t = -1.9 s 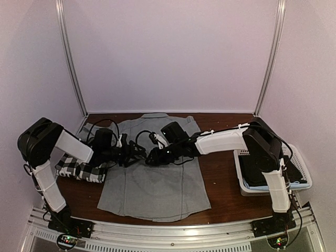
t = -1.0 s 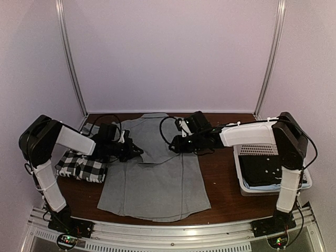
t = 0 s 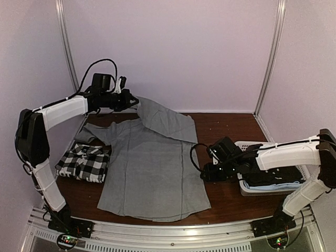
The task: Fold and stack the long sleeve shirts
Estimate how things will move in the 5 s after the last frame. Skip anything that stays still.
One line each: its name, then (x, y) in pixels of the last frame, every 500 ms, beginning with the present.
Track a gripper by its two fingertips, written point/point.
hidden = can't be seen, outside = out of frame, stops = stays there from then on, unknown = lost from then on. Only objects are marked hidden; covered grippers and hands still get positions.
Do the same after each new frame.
grey long sleeve shirt: (150, 165) (150, 165) (150, 164) (149, 163) (145, 162) (141, 162) (140, 161) (139, 162) (139, 164) stops
robot's left gripper: (138, 102)/(138, 102) (140, 101)/(140, 101) (140, 100)/(140, 100) (140, 88)/(140, 88) (126, 83)/(126, 83) (115, 84)/(115, 84) (107, 77)/(107, 77) (108, 85)/(108, 85) (108, 89)/(108, 89) (104, 96)/(104, 96) (100, 107)/(100, 107)
robot's right gripper: (201, 176)/(209, 176) (205, 199)/(212, 198) (205, 207)/(211, 206) (210, 200)/(210, 200) (192, 194)/(192, 194) (177, 202)/(177, 202) (173, 203)/(173, 203) (167, 203)/(167, 203) (165, 205)/(165, 205) (165, 191)/(171, 188) (170, 140)/(176, 140)

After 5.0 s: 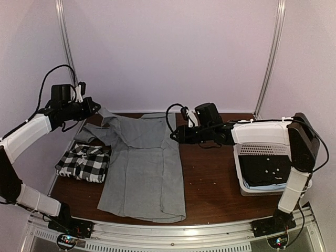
robot's left gripper: (100, 107)/(100, 107) (95, 113)/(95, 113) (91, 115)/(91, 115) (93, 121)/(93, 121) (119, 125)/(119, 125) (151, 145)/(151, 145) (170, 167)/(170, 167) (169, 179)/(169, 179) (169, 183)/(169, 183) (169, 185)/(170, 185) (170, 185)/(175, 187)
robot's right gripper: (170, 137)/(176, 138) (165, 133)/(169, 135) (166, 127)/(168, 128) (165, 128)/(166, 130) (164, 127)/(166, 128) (169, 105)/(172, 106) (181, 111)/(185, 112) (183, 117)/(186, 118) (181, 120)/(185, 121) (182, 123)/(185, 124) (181, 125)/(185, 126)

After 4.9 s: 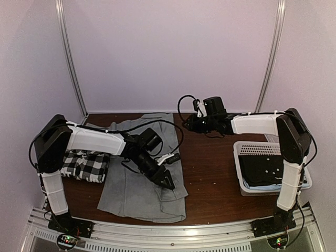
grey long sleeve shirt: (140, 169) (140, 169) (140, 169) (140, 169) (140, 169) (140, 169) (140, 169) (140, 169) (140, 169) (142, 167) (161, 162)
robot's left gripper: (169, 187)/(174, 189) (167, 158)/(172, 158) (152, 139)/(158, 136) (149, 135)/(154, 132) (153, 120)/(158, 117) (158, 123)/(162, 120) (159, 118)/(163, 114) (151, 124)/(156, 120) (148, 141)/(152, 137) (152, 142)/(157, 139) (170, 138)/(175, 134)
robot's right gripper: (182, 125)/(185, 126) (178, 129)/(181, 130) (166, 139)/(170, 140) (158, 161)/(161, 161) (158, 162)/(161, 162) (158, 158)/(161, 159) (160, 154)/(163, 154) (162, 142)/(165, 143) (165, 145)/(168, 146) (168, 147)/(171, 147) (185, 140)/(188, 141)

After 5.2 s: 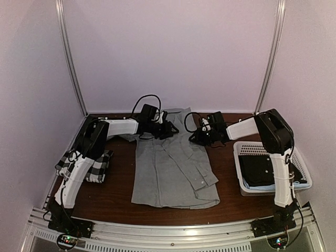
robot's left gripper: (173, 135)/(178, 132) (167, 129)/(172, 126) (127, 122)/(133, 118) (101, 137)/(109, 133) (98, 142)/(106, 137) (93, 138)/(101, 134) (100, 135)/(100, 135) (101, 114)/(101, 114) (140, 113)/(140, 113) (165, 137)/(168, 135) (161, 132)/(168, 129)
robot's right gripper: (190, 139)/(193, 141) (194, 140)/(197, 141) (192, 133)/(198, 135) (192, 122)/(199, 124) (192, 123)/(199, 125) (193, 123)/(200, 125) (192, 124)/(199, 126) (193, 123)/(200, 125) (191, 122)/(198, 123) (186, 128)/(193, 130) (182, 135)/(190, 136)

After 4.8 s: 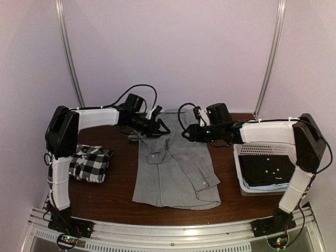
robot's left gripper: (163, 135)/(169, 133) (151, 131)/(159, 129) (142, 149)/(150, 146) (147, 157)/(155, 154) (157, 156)/(157, 156) (180, 152)/(185, 152) (159, 140)/(166, 138) (154, 140)/(162, 139) (159, 148)/(165, 147) (164, 147)/(165, 147) (169, 144)/(170, 144)
robot's right gripper: (182, 135)/(190, 136) (182, 135)/(190, 136) (182, 135)/(190, 136) (182, 135)/(190, 136) (182, 135)/(190, 136) (185, 138)/(193, 139) (185, 140)/(194, 141) (185, 141)/(193, 141) (182, 143)/(190, 143) (176, 155)/(184, 154) (180, 161)/(192, 160)

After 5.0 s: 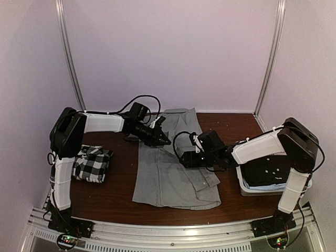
robot's left gripper: (170, 144)/(170, 144) (171, 141)/(172, 141) (171, 141)/(175, 138) (175, 142)/(180, 139) (163, 138)/(168, 134) (147, 142)/(153, 139) (132, 157)/(138, 155) (127, 175)/(133, 174) (131, 194)/(138, 193) (135, 199)/(136, 199) (119, 189)/(119, 189)
robot's right gripper: (180, 161)/(192, 160) (173, 157)/(185, 156) (169, 155)/(180, 154) (169, 154)/(180, 154) (174, 149)/(182, 150) (178, 148)/(178, 148) (176, 110)/(177, 110) (186, 82)/(186, 82) (190, 83)/(191, 83) (190, 85)/(190, 85) (189, 85)/(190, 85)

